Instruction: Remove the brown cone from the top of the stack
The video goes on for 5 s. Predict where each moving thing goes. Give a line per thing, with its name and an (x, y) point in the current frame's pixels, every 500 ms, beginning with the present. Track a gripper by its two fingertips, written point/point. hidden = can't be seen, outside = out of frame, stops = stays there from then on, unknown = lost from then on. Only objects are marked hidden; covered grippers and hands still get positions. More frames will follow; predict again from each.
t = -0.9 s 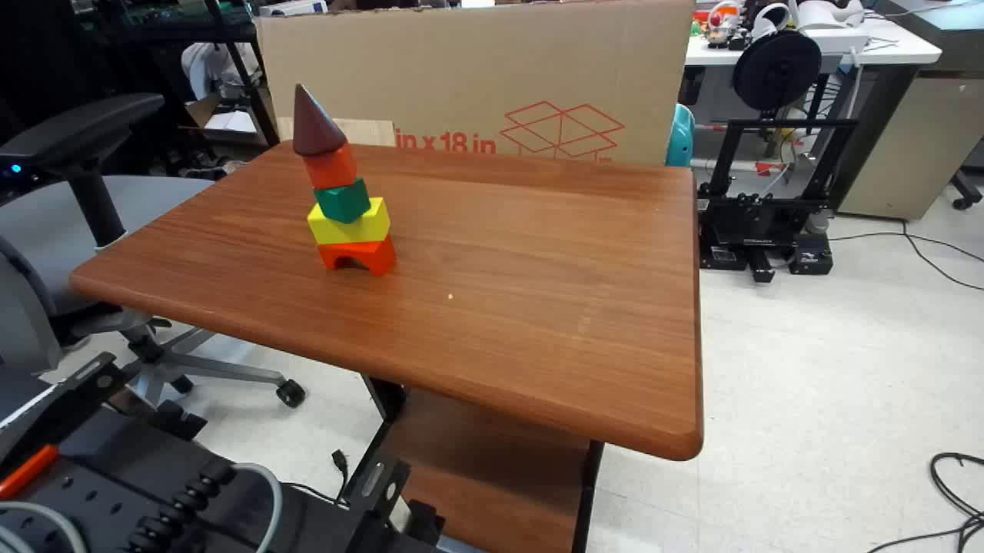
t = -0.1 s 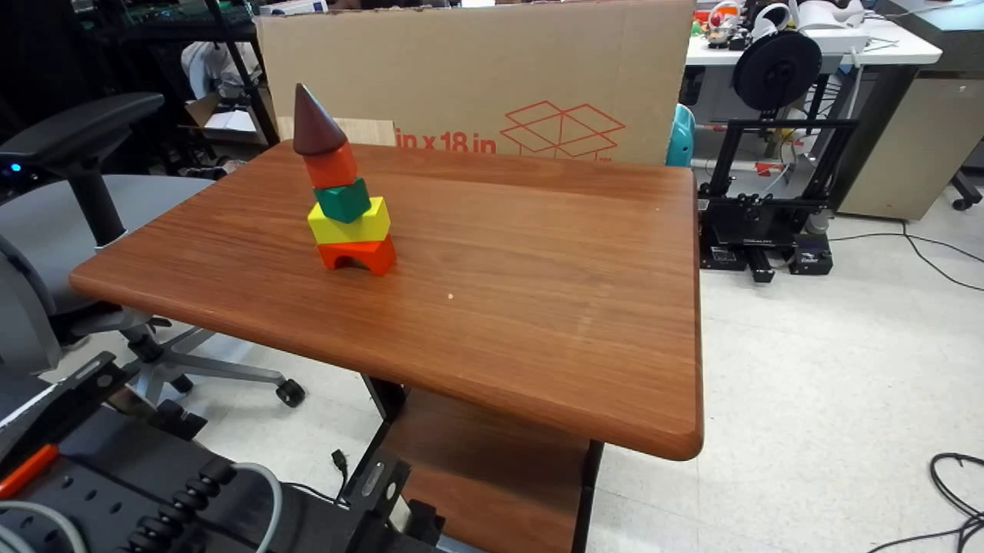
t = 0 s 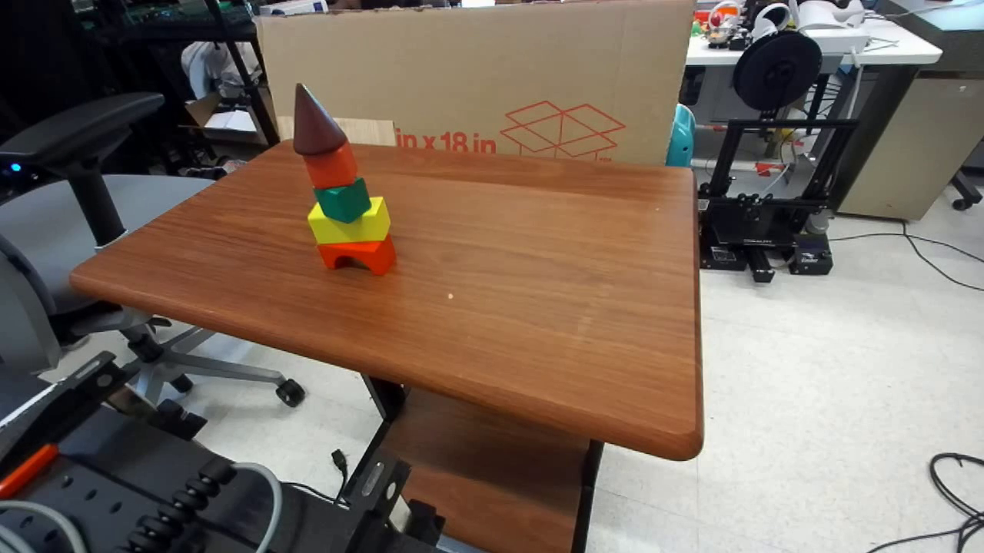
brown cone: (315, 126) (315, 126) (315, 126) (315, 126) (315, 126) (361, 125) (407, 123) (455, 174) (494, 224) (507, 223) (507, 223)
robot gripper: outside outside (203, 31)/(301, 25) (241, 79)/(324, 72) (280, 128)/(346, 120) (332, 124)/(388, 119) (384, 121)/(431, 117) (435, 171)/(475, 169) (476, 220)/(513, 220) (475, 174)/(536, 175) (457, 117)/(549, 120)

